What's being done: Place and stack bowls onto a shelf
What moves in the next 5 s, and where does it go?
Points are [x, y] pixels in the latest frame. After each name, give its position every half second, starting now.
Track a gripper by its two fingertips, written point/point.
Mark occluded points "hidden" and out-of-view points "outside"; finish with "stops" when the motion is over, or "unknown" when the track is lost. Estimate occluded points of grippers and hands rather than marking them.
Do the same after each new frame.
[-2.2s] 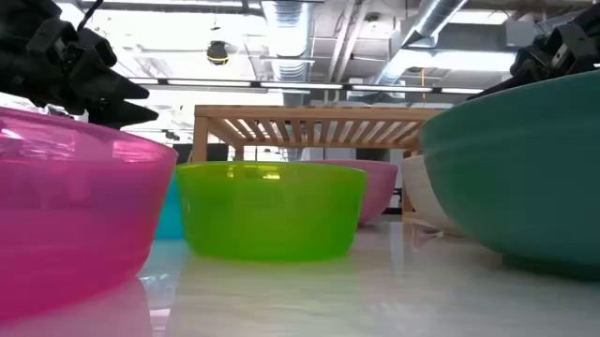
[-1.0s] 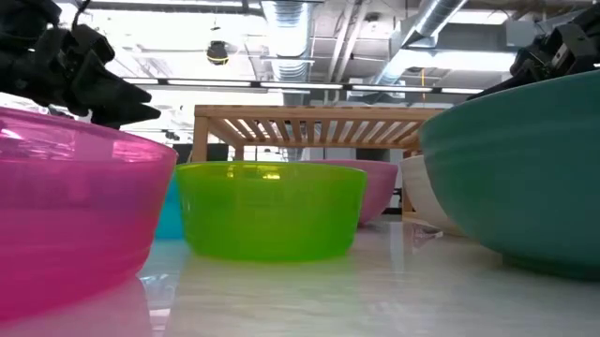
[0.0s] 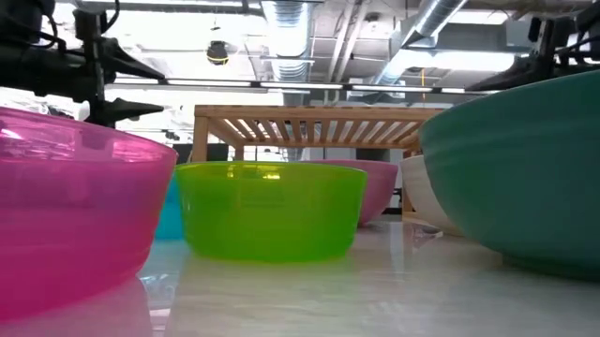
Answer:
white ribbed bowl: [465, 194] [465, 194] [465, 194] [465, 194] [465, 194] [449, 140] [428, 67] [405, 12] [381, 74] [392, 89] [398, 98]
teal ribbed bowl: [558, 174] [558, 174] [558, 174] [558, 174] [558, 174] [564, 168] [573, 159] [581, 152] stops
robot's left gripper: [162, 106]/[164, 79] [158, 114]/[163, 89] [164, 58]/[158, 26] [153, 18]/outside [158, 32]/outside [158, 34]/outside [160, 51]/[154, 6] [160, 52]/[154, 7] [160, 55]/[155, 11] [160, 58]/[156, 14] [160, 60]/[156, 16]
robot's right gripper: [462, 96]/[461, 111] outside [579, 28]/[579, 50] [517, 103]/[533, 119] [502, 171]/[521, 179] [524, 205]/[526, 205] [512, 84]/[513, 85] [416, 28]/[416, 28] [397, 90]/[398, 90] [403, 108]/[403, 108] [420, 107]/[421, 107]

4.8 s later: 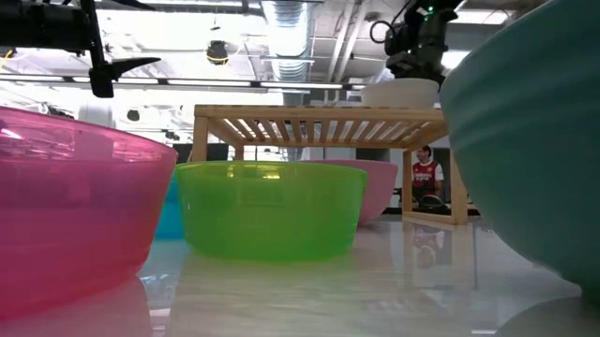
robot's left gripper: [160, 58]/[156, 14] [159, 63]/[157, 20] [159, 63]/[157, 20] [160, 66]/[158, 23] [160, 67]/[158, 24] [160, 68]/[159, 25] [160, 73]/[160, 31] [159, 81]/[161, 39] [158, 86]/[162, 44] stops
robot's right gripper: [421, 111]/[422, 111] [414, 115]/[415, 115] [412, 114]/[415, 115] [405, 110]/[418, 115] [401, 38]/[414, 51] outside/[495, 15] outside outside outside outside outside

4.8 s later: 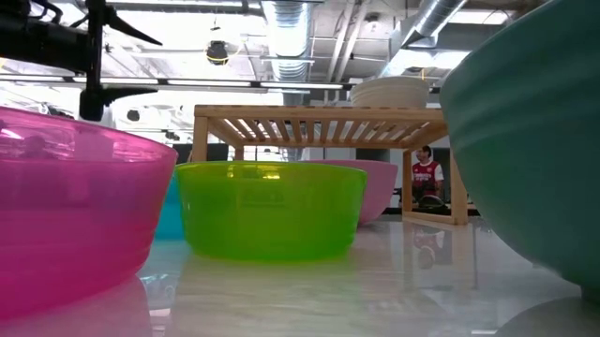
grey-blue bowl: hidden hidden hidden hidden hidden [380, 60] [384, 70] [386, 77] [388, 85] stops
robot's right gripper: outside outside outside outside [401, 38]/[402, 40] [393, 84]/[394, 85] [398, 95]/[400, 96] [402, 100]/[403, 101] [404, 103]/[407, 105] [401, 100]/[410, 107] [394, 90]/[408, 101]

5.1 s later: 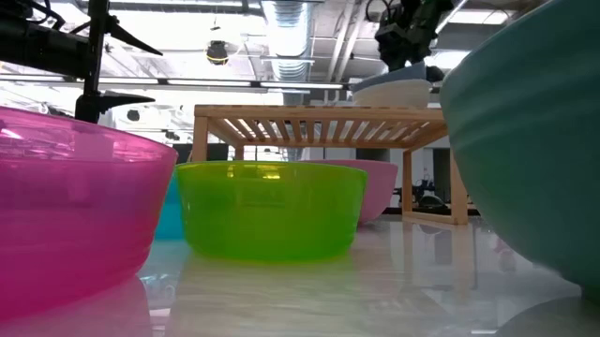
robot's left gripper: [155, 98]/[162, 58] [155, 98]/[162, 57] [155, 98]/[162, 57] [155, 101]/[162, 60] [153, 102]/[161, 63] [153, 102]/[161, 63] [153, 102]/[161, 64] [155, 100]/[162, 59] [154, 103]/[162, 63] [152, 110]/[161, 68] [151, 112]/[160, 70]
robot's right gripper: [391, 85]/[405, 96] [393, 85]/[407, 93] [403, 56]/[412, 65] [419, 77]/[419, 77] [415, 88]/[415, 88] [419, 56]/[420, 58] outside outside outside [529, 41]/[512, 83] [589, 163]/[533, 185]

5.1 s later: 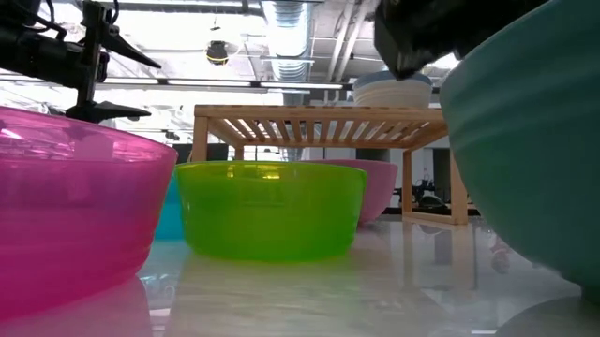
teal ribbed bowl: [581, 152] [576, 146] [525, 9] [367, 0] [379, 21] [384, 45] [387, 69] [390, 80] [392, 81] stops
robot's left gripper: [151, 111]/[160, 70] [151, 112]/[160, 71] [150, 115]/[160, 74] [145, 125]/[158, 85] [142, 130]/[157, 91] stops
robot's right gripper: outside/[544, 201] [563, 218]/[562, 218] [508, 73]/[508, 74] [384, 15]/[385, 16] [395, 38]/[395, 38] [399, 78]/[399, 79] [404, 87]/[404, 87] [410, 98]/[411, 98] [410, 97]/[414, 99] [414, 73]/[426, 80] [414, 42]/[417, 45]

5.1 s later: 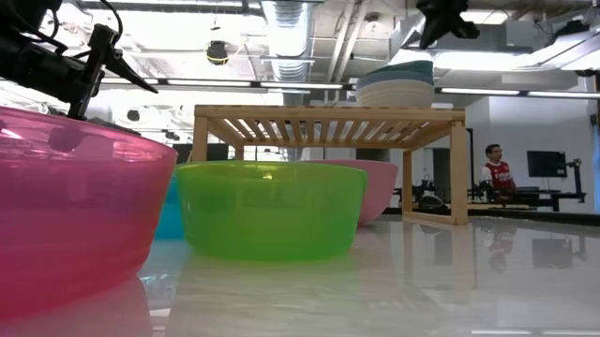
pale pink bowl: [342, 192] [342, 192] [342, 192] [342, 192] [342, 192] [342, 192] [338, 190] [348, 145] [374, 44] [387, 8] [397, 27]
robot's left gripper: [141, 132]/[157, 94] [141, 132]/[157, 95] [140, 133]/[157, 96] [140, 133]/[157, 97] [140, 134]/[156, 98] [141, 133]/[155, 96] [140, 134]/[154, 97] [140, 135]/[154, 98] [139, 136]/[154, 100] [138, 137]/[154, 101] [131, 147]/[151, 112]
robot's right gripper: [420, 47]/[420, 47] [424, 80]/[424, 81] [420, 46]/[422, 47] outside [400, 10]/[386, 37] [357, 128]/[341, 140] [339, 216]/[334, 213] [337, 183]/[338, 183] outside outside [413, 34]/[413, 34]

